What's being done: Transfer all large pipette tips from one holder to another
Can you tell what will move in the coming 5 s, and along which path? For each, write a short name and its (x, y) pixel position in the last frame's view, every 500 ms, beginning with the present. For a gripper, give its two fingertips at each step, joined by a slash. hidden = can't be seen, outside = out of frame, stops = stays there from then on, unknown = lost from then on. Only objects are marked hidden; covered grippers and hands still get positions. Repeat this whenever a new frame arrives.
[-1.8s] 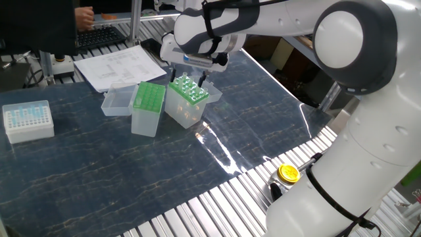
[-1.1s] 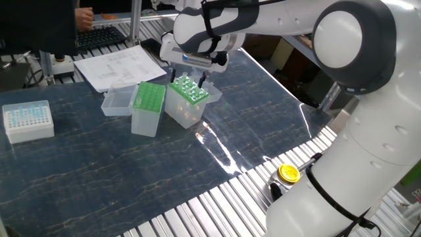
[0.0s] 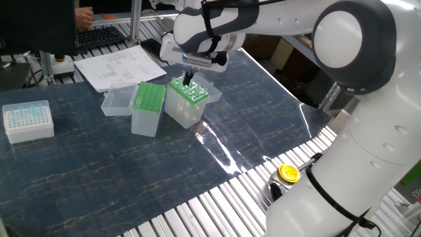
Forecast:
gripper: (197, 87)/(173, 83) (185, 85)/(185, 85) (188, 86)/(188, 86) (189, 88)/(189, 88) (190, 88)/(190, 88) (189, 90)/(189, 90) (189, 90)/(189, 90) (189, 90)/(189, 90) (201, 93)/(177, 88) (199, 98)/(176, 92) (199, 98)/(176, 92)

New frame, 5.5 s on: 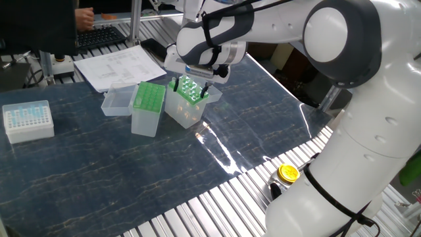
large clear pipette tip: (185, 105) (185, 105) (185, 105) (185, 105) (185, 105) (186, 105) (186, 103) (186, 100) (186, 94) (186, 87) (186, 80)
gripper: (199, 97)/(176, 92) (199, 97)/(176, 92) (199, 97)/(176, 92) (199, 97)/(176, 92) (199, 97)/(176, 92) (189, 95)/(187, 94) (190, 92)/(189, 92) (190, 88)/(189, 87) (191, 78)/(189, 78) (191, 69)/(190, 68) (191, 61)/(190, 60)

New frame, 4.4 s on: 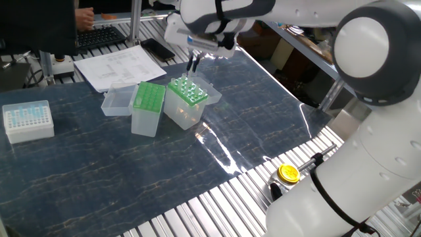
large clear pipette tip: (186, 88) (186, 82) (186, 74) (182, 72) (177, 74) (171, 76) (169, 77) (168, 77) (166, 77) (166, 76) (160, 77)
gripper: (191, 70)/(190, 70) (191, 61)/(190, 61) (191, 60)/(189, 59) (189, 52)/(187, 51) (183, 54)/(182, 53) (177, 56)/(175, 56) (172, 57)/(170, 56) (172, 57)/(170, 56) (172, 57)/(170, 57) (171, 57)/(170, 57) (163, 58)/(161, 57)

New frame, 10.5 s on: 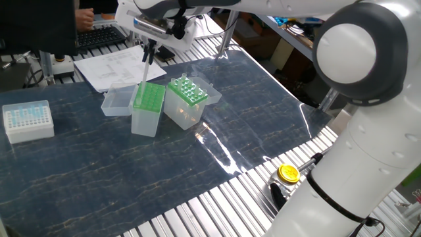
large clear pipette tip: (143, 82) (143, 81) (143, 81) (143, 82) (143, 83) (143, 85) (143, 89) (142, 95) (140, 102) (139, 114) (139, 114)
gripper: (148, 62)/(147, 62) (148, 61)/(147, 61) (148, 62)/(146, 61) (148, 62)/(146, 61) (148, 63)/(147, 62) (148, 67)/(147, 66) (147, 72)/(145, 72) (145, 81)/(144, 80) (145, 82)/(143, 82) (145, 82)/(143, 82) (154, 86)/(134, 79)

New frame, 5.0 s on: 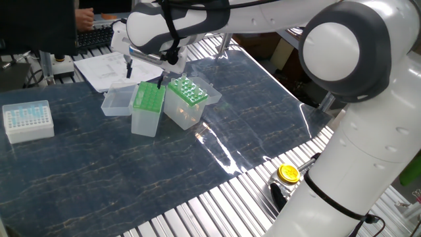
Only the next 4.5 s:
gripper: (155, 86)/(133, 79) (161, 86)/(134, 79) (168, 84)/(142, 79) (175, 85)/(150, 81) (181, 85)/(156, 83) (184, 85)/(160, 83) (187, 86)/(163, 84) (188, 88)/(165, 86) stops

